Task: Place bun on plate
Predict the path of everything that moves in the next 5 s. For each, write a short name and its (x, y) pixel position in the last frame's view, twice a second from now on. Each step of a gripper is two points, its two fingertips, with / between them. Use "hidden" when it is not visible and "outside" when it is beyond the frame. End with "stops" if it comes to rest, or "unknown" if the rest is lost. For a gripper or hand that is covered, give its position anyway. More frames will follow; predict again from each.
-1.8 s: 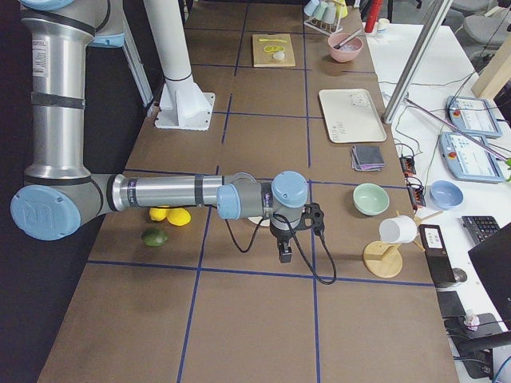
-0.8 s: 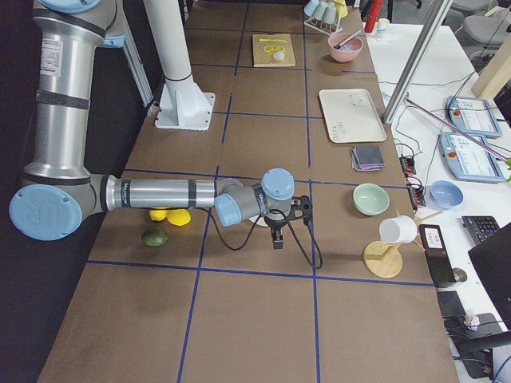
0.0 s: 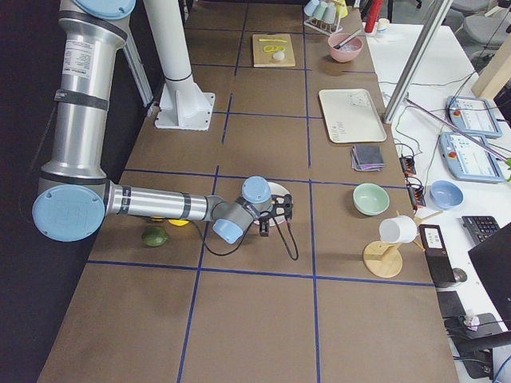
round cream plate: (266, 204) (268, 192) (270, 179) (277, 149) (286, 114) (283, 110) (277, 112) stops
robot's left gripper: outside/(276, 2) outside/(276, 2) outside/(276, 2) outside/(276, 3) outside/(275, 4) outside/(275, 4) outside/(275, 4) outside/(275, 4) outside/(279, 3) outside/(288, 2) (293, 7)/(290, 13)
robot's right gripper: (267, 211)/(267, 232) (265, 220)/(265, 225) (270, 204)/(270, 205) (294, 157)/(294, 158) (289, 126)/(289, 127) (278, 123)/(278, 124) (276, 124)/(276, 128) (291, 121)/(290, 136) (299, 144)/(305, 160) (278, 202)/(288, 225) (261, 236)/(266, 263)

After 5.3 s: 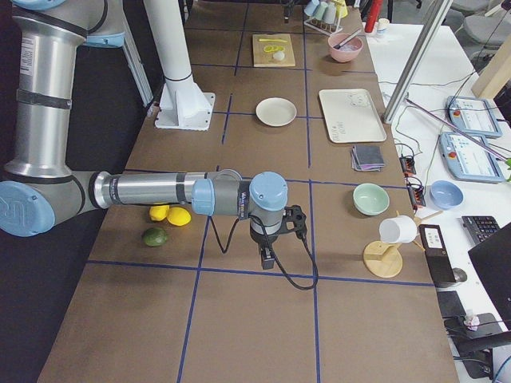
small white bun: (279, 56) (279, 56) (279, 56) (279, 58) (281, 65) (283, 73) (282, 85) (279, 98) (277, 111) stops
robot's left gripper: (291, 18)/(287, 25) (281, 46)/(277, 54) (278, 53)/(274, 60) (277, 57)/(275, 61) (278, 59)/(278, 60) (284, 71)/(283, 72) (274, 98)/(274, 99) (274, 115)/(274, 117) (275, 110)/(276, 120) (278, 96)/(278, 107) (288, 58)/(285, 67)

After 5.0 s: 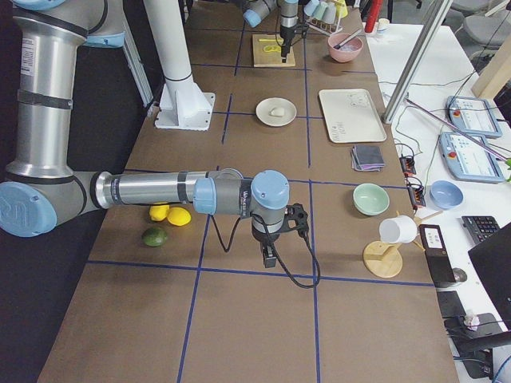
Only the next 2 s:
robot's left gripper: (288, 59)/(284, 68) (299, 24)/(295, 32) outside/(289, 5) outside/(277, 3) outside/(276, 1)
robot's right gripper: (262, 235)/(267, 262) (261, 237)/(266, 264) (261, 239)/(265, 267) (259, 243)/(263, 271) (260, 243)/(262, 271)

